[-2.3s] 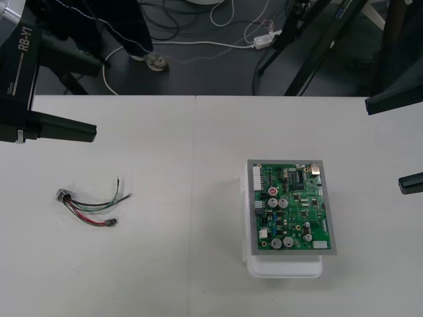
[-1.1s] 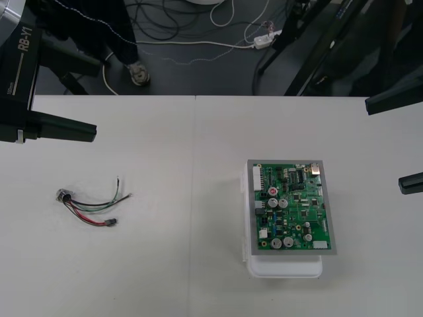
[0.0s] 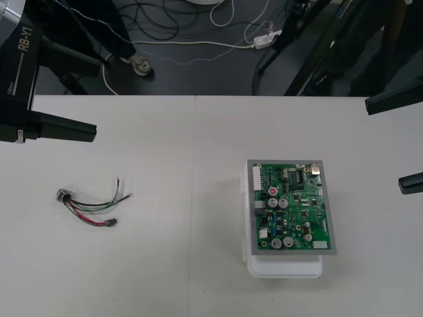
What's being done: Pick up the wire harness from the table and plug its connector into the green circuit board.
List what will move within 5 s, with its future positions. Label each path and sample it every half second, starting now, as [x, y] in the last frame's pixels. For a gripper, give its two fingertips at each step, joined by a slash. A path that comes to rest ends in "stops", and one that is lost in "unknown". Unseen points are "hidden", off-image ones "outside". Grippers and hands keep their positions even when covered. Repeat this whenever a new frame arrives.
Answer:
robot's left gripper: [92, 134]/[98, 77] [92, 134]/[98, 77] [94, 137]/[99, 82] [99, 144]/[102, 97] [67, 166]/[74, 119] [46, 202]/[66, 160] [42, 194]/[67, 160] [30, 198]/[51, 166] [40, 200]/[57, 168] [40, 197]/[60, 169] [45, 201]/[64, 173]
robot's right gripper: [397, 179]/[368, 110] [396, 181]/[367, 112] [394, 184]/[365, 117] [404, 181]/[371, 114] outside/[395, 117] outside outside outside outside outside outside

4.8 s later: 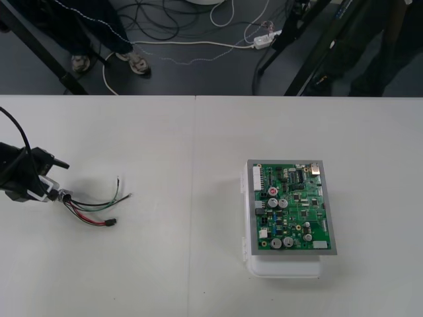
wire harness: [91, 205] [91, 205] [91, 205] [91, 205] [91, 205] [93, 205] [104, 195] [120, 180] [160, 147] [220, 136] [282, 137]
robot's left gripper: [42, 198]/[61, 171] [45, 206]/[65, 178] [48, 214]/[68, 187] [52, 214]/[72, 187] [53, 208]/[66, 191] [58, 206]/[66, 195] [69, 197]/[76, 185] [88, 184]/[95, 171] [117, 163]/[125, 149] [169, 164]/[178, 150] [224, 165]/[235, 150]

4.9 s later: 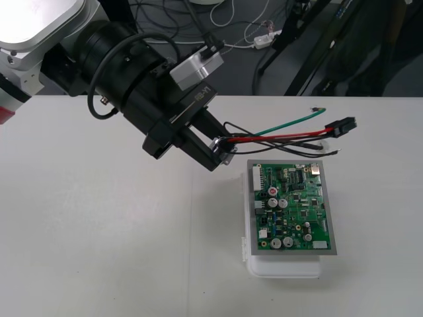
wire harness: [279, 138] [296, 131] [308, 143] [316, 155] [327, 160] stops
robot's left gripper: [213, 169]/[225, 154] [230, 165]/[241, 151] [237, 182]/[245, 170] [240, 200]/[250, 189] [247, 208]/[257, 197] stops
robot's right gripper: outside outside outside outside/[422, 81] outside/[398, 73] [413, 162]/[368, 91] outside/[378, 88] outside/[378, 86] outside/[378, 86] [414, 140]/[393, 108] [403, 128]/[398, 121]

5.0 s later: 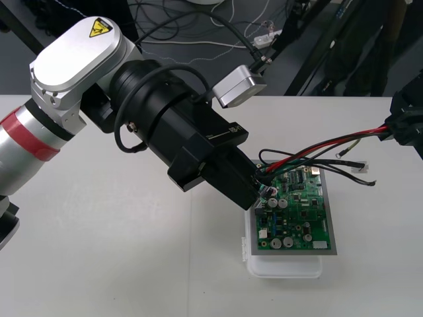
wire harness: [324, 158] [324, 158] [323, 158] [321, 155] [317, 152] [327, 157] [330, 158] [332, 162] [308, 168] [294, 155] [280, 141]
robot's left gripper: [248, 207]/[258, 197] [248, 207]/[258, 197] [247, 208]/[259, 196] [237, 218]/[266, 189] [222, 193]/[251, 166] [165, 144]/[195, 121] [111, 152]/[147, 105] [119, 146]/[139, 89] [146, 148]/[157, 78] [152, 146]/[163, 75] [160, 144]/[170, 72]
robot's right gripper: [403, 128]/[398, 121] [403, 128]/[398, 121] [403, 128]/[398, 121] [403, 128]/[398, 121] [403, 128]/[398, 121] [402, 128]/[398, 121] [396, 126]/[392, 119] [393, 133]/[389, 127] [362, 138]/[359, 131] [346, 112]/[344, 105] [323, 102]/[322, 95]

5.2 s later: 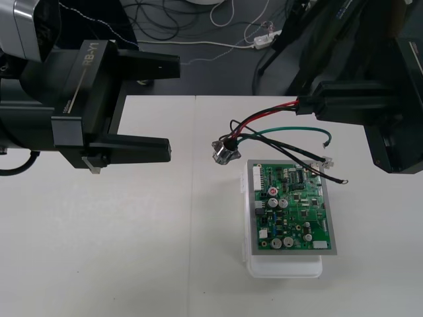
wire harness: [275, 135] [254, 139] [240, 153] [239, 151] [239, 149] [238, 147] [237, 145] [235, 144] [224, 143] [214, 140] [213, 139]
robot's left gripper: [166, 150]/[177, 77] [171, 155]/[182, 80] [171, 155]/[182, 80] [171, 155]/[182, 80] [171, 155]/[183, 79] [183, 158]/[193, 82] [188, 158]/[197, 82] [190, 158]/[198, 81] [195, 156]/[201, 80] [207, 164]/[212, 89] [207, 163]/[212, 88]
robot's right gripper: [319, 102]/[318, 95] [288, 112]/[287, 105] [266, 127]/[265, 120] [266, 119]/[265, 112] [265, 117]/[265, 111] [264, 116]/[264, 109] [264, 114]/[263, 107] [260, 114]/[259, 107] [245, 110]/[244, 104] [230, 109]/[230, 102] [229, 107]/[229, 100]

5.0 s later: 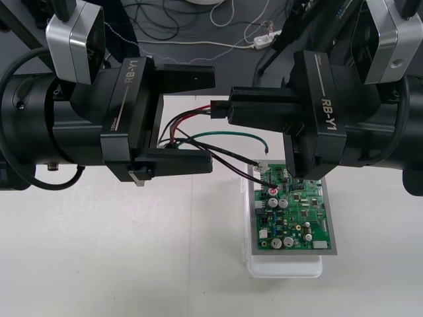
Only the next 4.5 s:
robot's left gripper: [207, 163]/[212, 88] [209, 160]/[213, 84] [217, 162]/[219, 88] [218, 159]/[220, 84] [217, 152]/[218, 77] [214, 153]/[216, 79] [215, 126]/[216, 100] [216, 118]/[216, 109] [217, 119]/[217, 110] [208, 111]/[208, 103]
robot's right gripper: [229, 107]/[229, 100] [229, 106]/[229, 100] [229, 106]/[229, 100] [229, 106]/[229, 100] [229, 106]/[229, 100] [229, 106]/[229, 100] [229, 106]/[229, 100] [230, 105]/[230, 98] [229, 125]/[229, 79] [230, 145]/[230, 66]

